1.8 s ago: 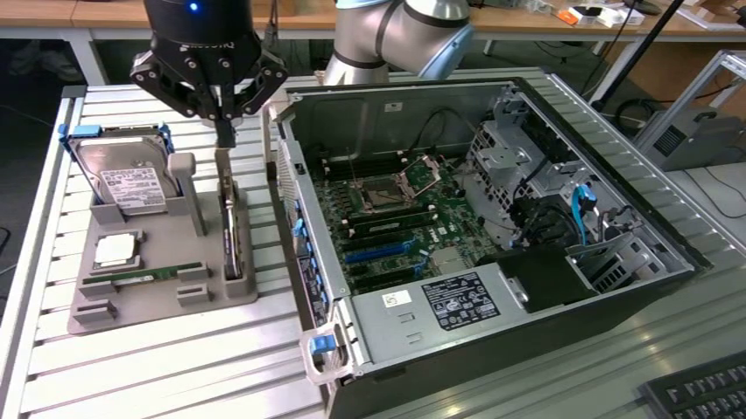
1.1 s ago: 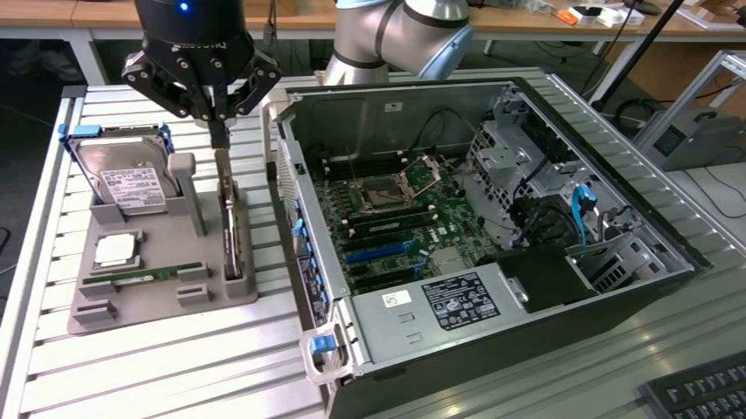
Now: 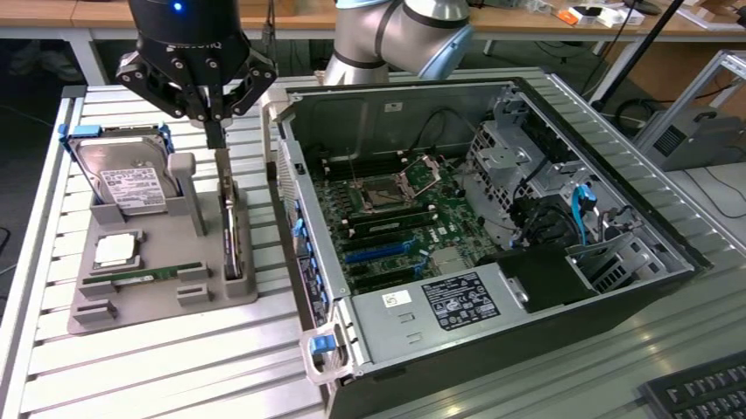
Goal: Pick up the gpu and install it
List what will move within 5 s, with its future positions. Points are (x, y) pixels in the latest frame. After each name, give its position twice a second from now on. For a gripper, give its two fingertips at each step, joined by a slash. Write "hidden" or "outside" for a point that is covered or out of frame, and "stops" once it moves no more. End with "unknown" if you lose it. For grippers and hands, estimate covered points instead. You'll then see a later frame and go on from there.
gripper: (217, 140)/(216, 140) (217, 140)/(216, 140) (222, 140)/(212, 141) (230, 139)/(203, 141) (230, 139)/(203, 141) (230, 140)/(203, 142) (231, 141)/(203, 142) (232, 140)/(201, 142) stops

